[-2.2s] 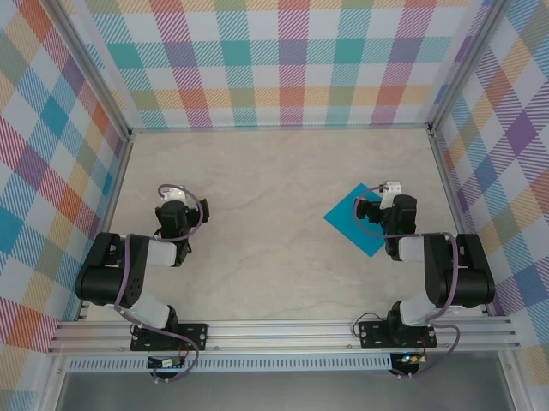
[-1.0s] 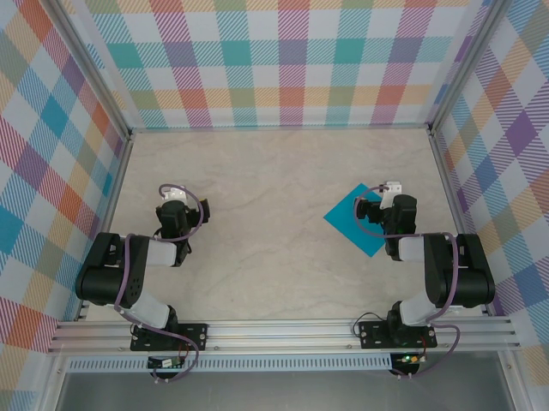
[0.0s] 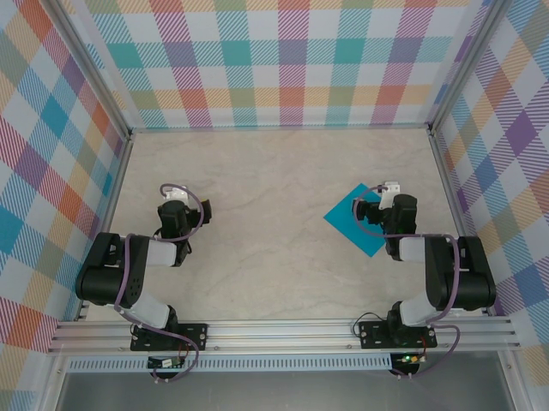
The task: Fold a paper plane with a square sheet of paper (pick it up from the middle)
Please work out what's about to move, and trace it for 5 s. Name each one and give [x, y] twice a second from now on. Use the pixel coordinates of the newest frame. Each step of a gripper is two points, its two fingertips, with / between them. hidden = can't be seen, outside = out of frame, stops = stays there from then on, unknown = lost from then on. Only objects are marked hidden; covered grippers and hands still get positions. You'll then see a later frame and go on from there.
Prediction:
blue square paper sheet: [366, 218] [366, 218] [366, 218] [366, 218] [356, 223] [337, 231] [328, 235] [319, 238] [309, 238] [299, 238] [295, 238]
robot's left gripper: [173, 204]/[202, 201] [167, 191]/[197, 188] [151, 206]/[177, 190] [178, 229]/[201, 214] [198, 234]/[221, 220] [215, 233]/[237, 221] [224, 234]/[246, 222] [228, 237]/[251, 225] [220, 229]/[243, 218] [216, 233]/[240, 222] [227, 236]/[250, 225]
robot's right gripper: [358, 199]/[385, 198] [366, 179]/[391, 190] [349, 197]/[371, 215] [333, 184]/[354, 199] [319, 196]/[343, 208] [278, 226]/[303, 233] [296, 210]/[324, 215] [296, 230]/[322, 234] [282, 231]/[307, 234] [272, 238]/[299, 236] [279, 230]/[308, 228]

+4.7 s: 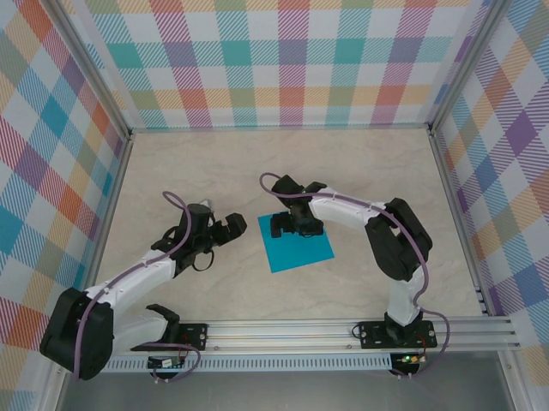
robot's left gripper: [219, 234]/[242, 223] [230, 238]/[252, 226] [230, 238]/[252, 226] [229, 238]/[252, 226] [217, 232]/[240, 220] [221, 238]/[243, 224] [233, 236]/[255, 224] stops
robot's right gripper: [279, 234]/[308, 232] [280, 234]/[309, 231] [284, 230]/[312, 237] [284, 222]/[313, 225] [281, 229]/[310, 227] [280, 232]/[310, 229] [281, 233]/[310, 231] [281, 237]/[310, 235] [282, 238]/[311, 237] stops

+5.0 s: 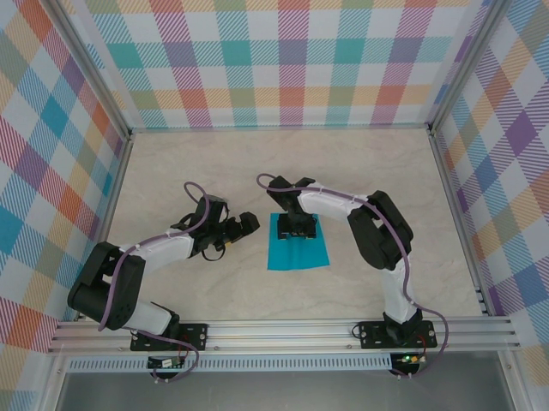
blue square paper sheet: [296, 240] [290, 237] [285, 235] [279, 233] [283, 233] [287, 234] stops
robot's left gripper: [234, 237]/[256, 225] [234, 235]/[256, 223] [237, 229]/[257, 214] [240, 233]/[259, 219] [250, 234]/[268, 222] [262, 236]/[278, 226] [268, 233]/[281, 224] [270, 231]/[282, 223] [272, 231]/[280, 224] [273, 234]/[282, 226] [277, 236]/[286, 229]
robot's right gripper: [286, 238]/[305, 237] [285, 229]/[295, 230] [271, 209]/[279, 214] [278, 227]/[291, 233] [284, 223]/[299, 231] [292, 224]/[309, 234] [294, 226]/[311, 237] stops

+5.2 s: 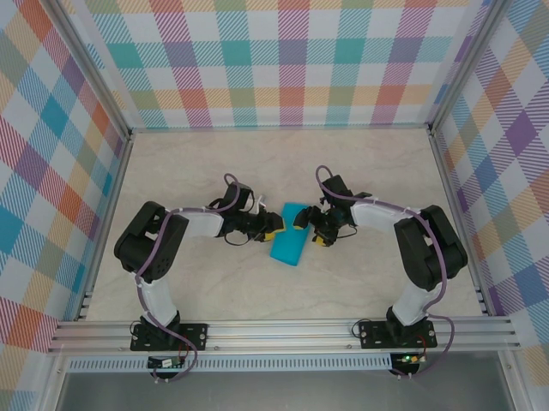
blue square paper sheet: [291, 234] [293, 235] [293, 234] [287, 223] [286, 226] [285, 229] stops
robot's left gripper: [281, 234]/[286, 229] [285, 230]/[286, 229] [281, 232]/[286, 228] [251, 225]/[260, 220] [228, 228]/[239, 219] [243, 228]/[253, 219] [252, 236]/[263, 228] stops
robot's right gripper: [296, 228]/[312, 239] [293, 228]/[307, 240] [294, 232]/[303, 239] [285, 221]/[293, 226] [270, 215]/[278, 220] [278, 229]/[291, 235] [284, 228]/[300, 235] stops

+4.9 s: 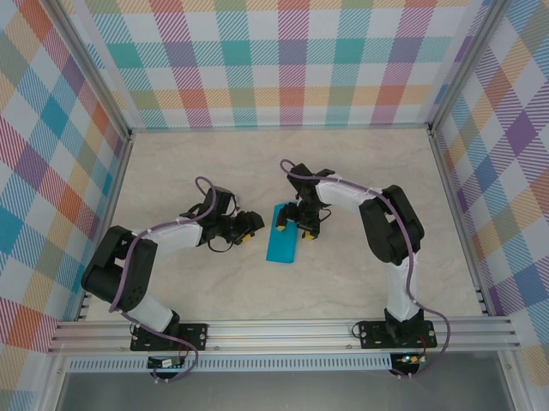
robot's left gripper: [254, 234]/[264, 226] [267, 230]/[267, 230] [273, 233]/[273, 233] [273, 234]/[273, 234] [273, 234]/[273, 234] [267, 231]/[272, 228] [259, 225]/[265, 222] [262, 227]/[265, 225] [274, 227]/[274, 227] [277, 232]/[277, 232] [277, 233]/[277, 233]

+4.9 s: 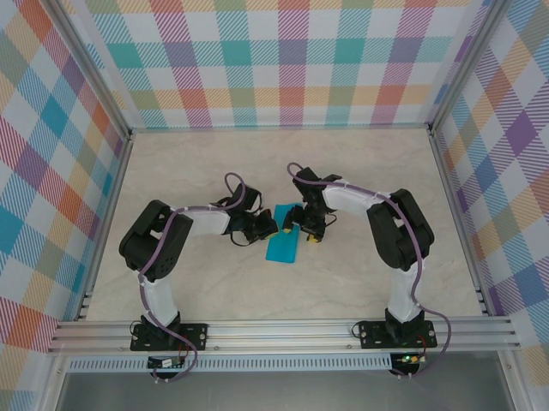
robot's right gripper: [289, 231]/[308, 239] [291, 216]/[293, 218] [288, 229]/[288, 229] [293, 238]/[293, 238] [294, 240]/[294, 240] [290, 238]/[290, 238] [293, 246]/[293, 246] [288, 249]/[288, 249] [290, 251]/[290, 251] [288, 259]/[288, 259] [290, 257]/[290, 257]

